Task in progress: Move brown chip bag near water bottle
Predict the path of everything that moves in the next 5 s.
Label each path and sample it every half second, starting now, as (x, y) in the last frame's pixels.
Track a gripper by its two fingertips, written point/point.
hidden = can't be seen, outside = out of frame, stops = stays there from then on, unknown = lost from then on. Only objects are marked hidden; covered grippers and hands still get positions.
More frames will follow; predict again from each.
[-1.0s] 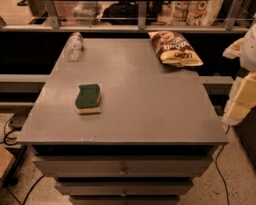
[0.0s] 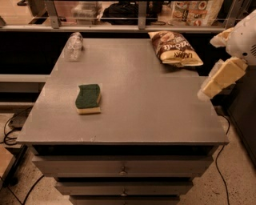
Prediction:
brown chip bag: (174, 49) (174, 49) (174, 49) (174, 49) (174, 49) (174, 49) (171, 48) (166, 46) (161, 44) (149, 44) (136, 44)
robot gripper: (202, 98)/(202, 88) (192, 86)/(193, 77) (184, 78)/(187, 69) (171, 65)/(174, 58) (162, 58)/(166, 53) (162, 57)/(166, 52) (161, 54)/(165, 49) (161, 50)/(164, 45) (161, 45)/(162, 42) (150, 37)/(152, 35) (136, 33)/(138, 31)

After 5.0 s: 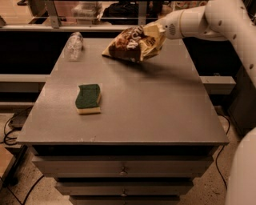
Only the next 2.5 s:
brown chip bag: (136, 44) (121, 44) (110, 43) (112, 44) (113, 48) (113, 51)
robot gripper: (136, 33)/(138, 31) (121, 31)/(122, 29) (110, 31)/(111, 29) (111, 33)/(112, 30) (111, 34)/(114, 30) (110, 35)/(114, 30)

